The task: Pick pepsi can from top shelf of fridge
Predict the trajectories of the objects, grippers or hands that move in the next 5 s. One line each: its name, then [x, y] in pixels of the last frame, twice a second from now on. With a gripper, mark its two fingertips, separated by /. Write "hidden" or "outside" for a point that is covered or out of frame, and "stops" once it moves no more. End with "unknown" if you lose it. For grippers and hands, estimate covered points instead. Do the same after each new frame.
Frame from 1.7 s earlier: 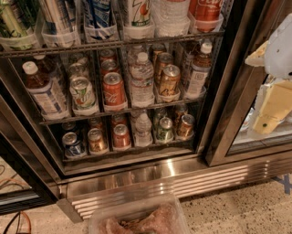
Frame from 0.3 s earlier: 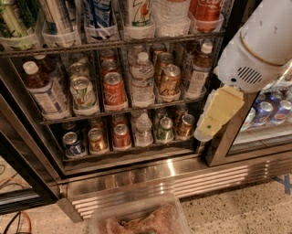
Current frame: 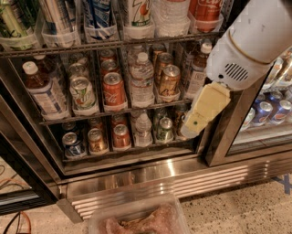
robot gripper with yellow fingers: [186, 134]/[208, 71] [183, 135]/[210, 74] [163, 130]/[199, 75] [141, 122]/[186, 74] [131, 117]/[182, 72] [121, 114]/[173, 73] [94, 100]/[148, 64] [86, 88]/[140, 55] [82, 78]/[137, 49] [76, 61]/[134, 39] [70, 48]/[128, 30]

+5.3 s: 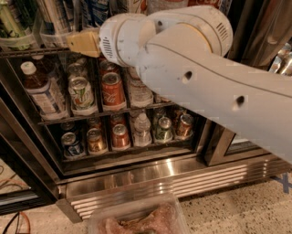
robot gripper with yellow fingers: [64, 42]/[121, 27] [58, 39]/[116, 27] [57, 38]/[114, 27] [60, 37]/[116, 26] [62, 37]/[118, 26] [63, 37]/[119, 26] [66, 37]/[121, 27] [51, 51]/[117, 29] [45, 64]/[118, 32] [43, 62]/[116, 30] [50, 54]/[119, 26]

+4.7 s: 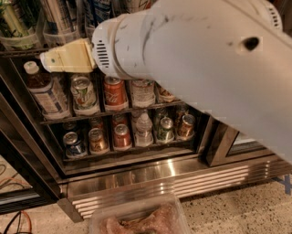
robot gripper with yellow fingers: [43, 62]/[116, 30] [53, 50]/[120, 24] [63, 38]/[124, 19] [71, 30]/[127, 15] [73, 24]/[128, 11] [74, 16]/[128, 4] [74, 6]/[127, 0] [72, 6]/[125, 0] [74, 5]/[121, 0] [79, 5]/[116, 1] [83, 5]/[112, 1]

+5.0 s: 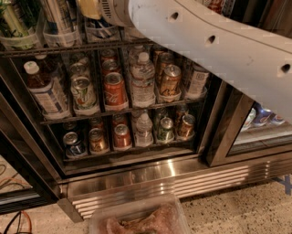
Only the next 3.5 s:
blue pepsi can: [100, 15] [100, 11] [100, 6] [94, 13] [90, 30] [87, 46] [85, 51] [87, 73]
robot gripper with yellow fingers: [83, 5]/[112, 1] [83, 3]/[112, 1] [82, 0]/[112, 0] [75, 1]/[107, 0] [70, 12]/[104, 8] [67, 24]/[103, 17] [65, 28]/[101, 21] [68, 50]/[105, 47]

